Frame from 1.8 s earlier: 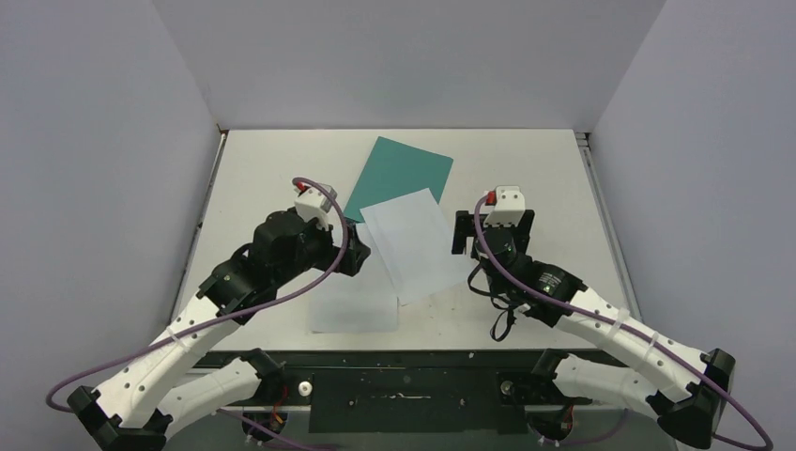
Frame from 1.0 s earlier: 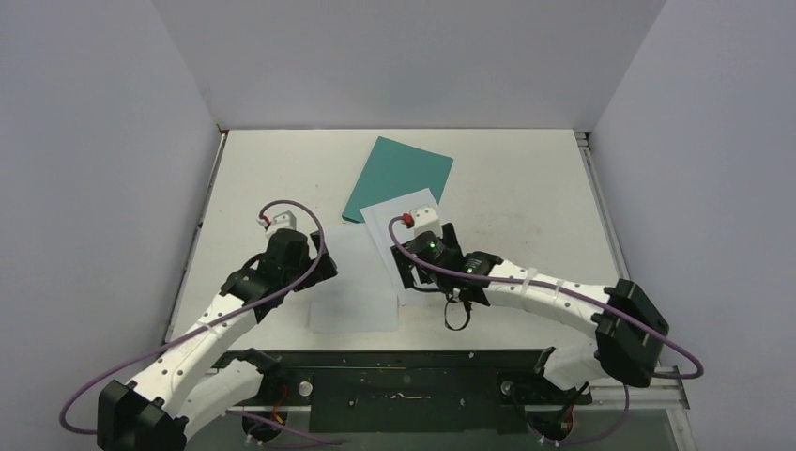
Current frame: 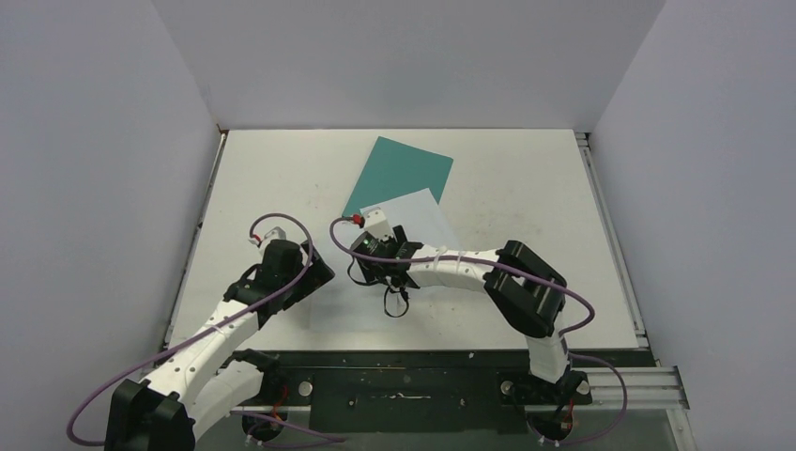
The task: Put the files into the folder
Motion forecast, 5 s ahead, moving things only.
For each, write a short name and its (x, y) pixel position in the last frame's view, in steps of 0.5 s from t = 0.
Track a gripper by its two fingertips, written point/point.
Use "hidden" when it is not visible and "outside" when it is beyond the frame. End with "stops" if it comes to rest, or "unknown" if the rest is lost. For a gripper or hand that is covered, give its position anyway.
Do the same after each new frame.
white sheet with short text: (414, 245) (410, 242) (411, 241) (429, 221) (461, 193) (483, 215) (496, 236) (499, 242) stops
robot's left gripper: (302, 292)/(332, 272) (305, 292)/(334, 273) (304, 292)/(334, 273) (307, 288)/(336, 271) (316, 282)/(344, 267) (320, 279)/(348, 266) (323, 276)/(349, 263) (321, 276)/(348, 263) (310, 284)/(340, 268) (310, 290)/(339, 273) (319, 294)/(348, 278)
robot's right gripper: (375, 265)/(400, 255) (387, 258)/(393, 256) (393, 259)/(396, 259) (405, 231)/(408, 230) (459, 193)/(461, 193) (495, 212)/(497, 214) (516, 238)/(518, 239) (520, 244)/(539, 266) (518, 229)/(547, 250) (426, 249)/(461, 251) (395, 281)/(429, 277)

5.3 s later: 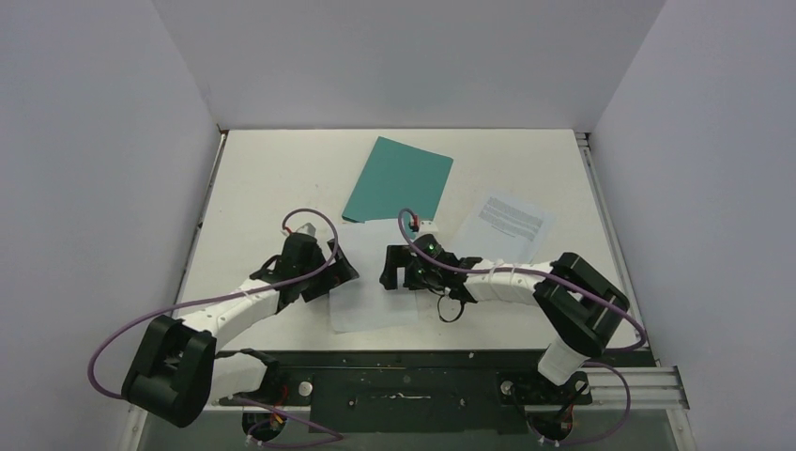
white sheet with long text: (372, 275) (371, 276) (380, 273) (420, 244) (486, 204) (517, 201) (509, 225) (508, 235) (507, 239) stops
robot's left gripper: (328, 289)/(357, 274) (339, 284)/(367, 270) (339, 287)/(367, 273) (331, 284)/(360, 270) (324, 267)/(355, 258) (319, 268)/(352, 262) (315, 270)/(348, 266) stops
robot's right gripper: (381, 280)/(413, 278) (384, 284)/(399, 283) (397, 283)/(400, 283) (426, 257)/(429, 257) (484, 219)/(487, 219) (510, 219)/(512, 218) (490, 230)/(503, 224) (461, 226)/(492, 217) (440, 218)/(474, 218) (417, 220)/(447, 226) (425, 230)/(455, 236)

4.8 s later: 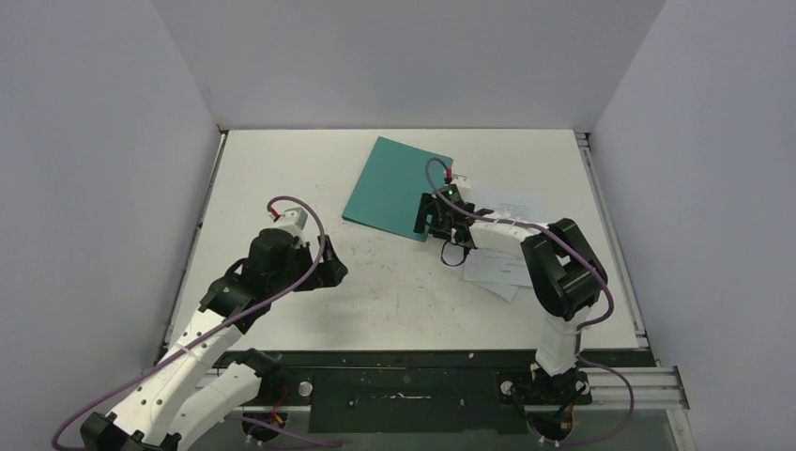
teal folder: (398, 188) (398, 188) (398, 188) (398, 188) (398, 188) (396, 188) (394, 199) (392, 223) (393, 253) (402, 273) (402, 273)
white sheet with short text: (500, 243) (523, 245) stops
white sheet with long text: (507, 239) (527, 239) stops
robot's left gripper: (311, 272)/(346, 269) (311, 271)/(346, 264) (308, 241)/(341, 227) (312, 195)/(341, 179) (334, 185)/(361, 172) (348, 196)/(375, 186) (349, 214)/(379, 209) (350, 246)/(382, 244) (350, 277)/(384, 279) (352, 294)/(386, 296) (336, 287)/(369, 281)
robot's right gripper: (419, 227)/(449, 232) (443, 239)/(474, 246) (435, 219)/(467, 224) (425, 210)/(455, 216) (416, 207)/(445, 214) (407, 201)/(434, 210) (406, 210)/(433, 217) (408, 242)/(437, 245) (409, 281)/(441, 279) (419, 303)/(452, 303) (423, 291)/(458, 288)

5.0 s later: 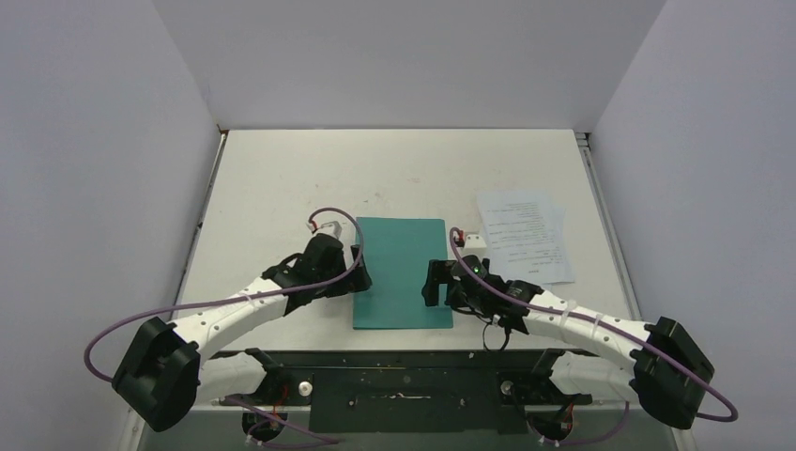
robot's left gripper: (337, 287)/(370, 281) (339, 295)/(362, 288) (343, 291)/(358, 284) (346, 288)/(352, 285) (348, 287)/(350, 285) (348, 285)/(350, 284) (346, 283)/(347, 282) (346, 283)/(347, 282) (330, 292)/(348, 282) (337, 248)/(361, 237) (346, 219)/(370, 206)
robot's right gripper: (423, 291)/(458, 289) (427, 286)/(461, 285) (424, 284)/(457, 283) (424, 283)/(457, 283) (418, 281)/(449, 282) (417, 282)/(448, 284) (418, 284)/(440, 286) (429, 281)/(431, 281) (423, 265)/(426, 265) (406, 258)/(408, 258) (387, 261)/(390, 259)

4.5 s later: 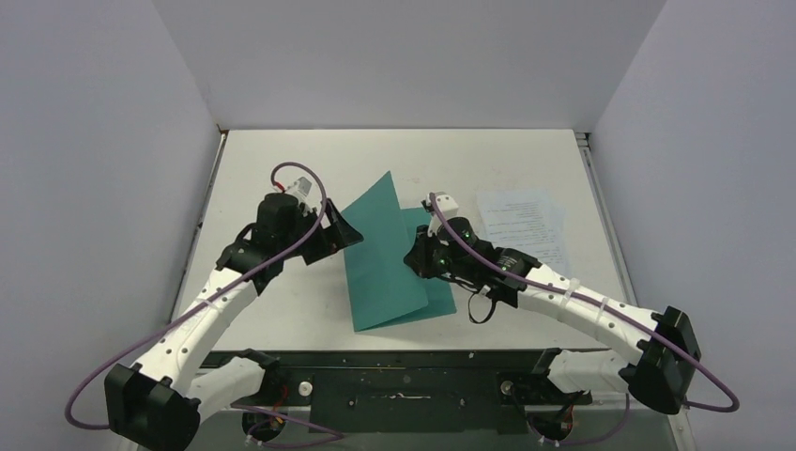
robot's left gripper: (337, 248)/(361, 236) (346, 219)/(370, 206) (347, 229)/(368, 221) (345, 242)/(347, 241) (344, 236)/(346, 236) (340, 227)/(342, 226) (314, 239)/(334, 233) (284, 251)/(317, 242) (280, 258)/(318, 249) (293, 268)/(329, 259) (297, 274)/(331, 265)
robot's right gripper: (406, 258)/(408, 258) (387, 261)/(389, 259) (363, 273)/(366, 271) (351, 277)/(354, 274) (342, 282)/(376, 255) (386, 270)/(426, 249) (396, 261)/(432, 249) (390, 269)/(424, 261) (386, 272)/(419, 266) stops

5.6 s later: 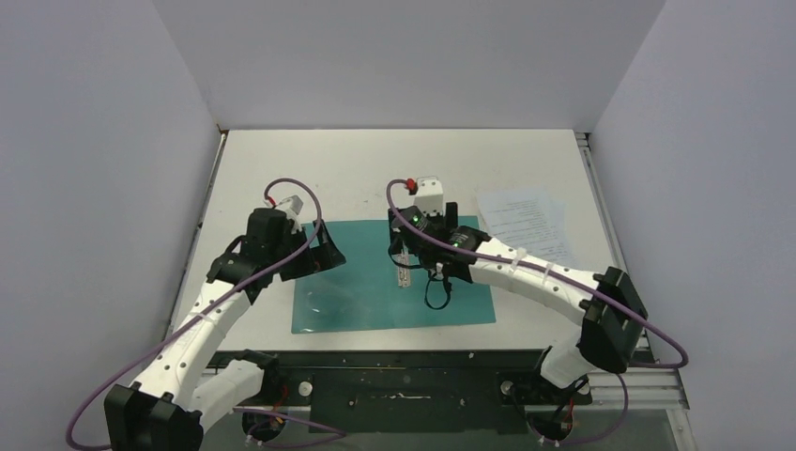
white sheet with long text: (527, 235) (525, 235) (525, 235) (525, 235) (526, 235) (522, 242) (517, 251) (474, 266) (427, 278) (404, 288) (390, 286)
robot's left gripper: (312, 267)/(344, 258) (325, 261)/(355, 251) (327, 264)/(356, 256) (328, 267)/(356, 261) (327, 270)/(356, 264) (327, 270)/(356, 264) (328, 270)/(357, 263) (339, 261)/(363, 251) (346, 256)/(368, 242) (352, 269)/(370, 258) (356, 273)/(357, 273)
robot's right gripper: (402, 235)/(440, 231) (469, 222)/(502, 223) (482, 229)/(507, 231) (486, 235)/(507, 237) (491, 236)/(497, 237) (493, 238)/(495, 239) (477, 237)/(479, 237) (434, 259)/(437, 258) (396, 286)/(398, 285) (370, 305)/(373, 303) (362, 305)/(365, 303)

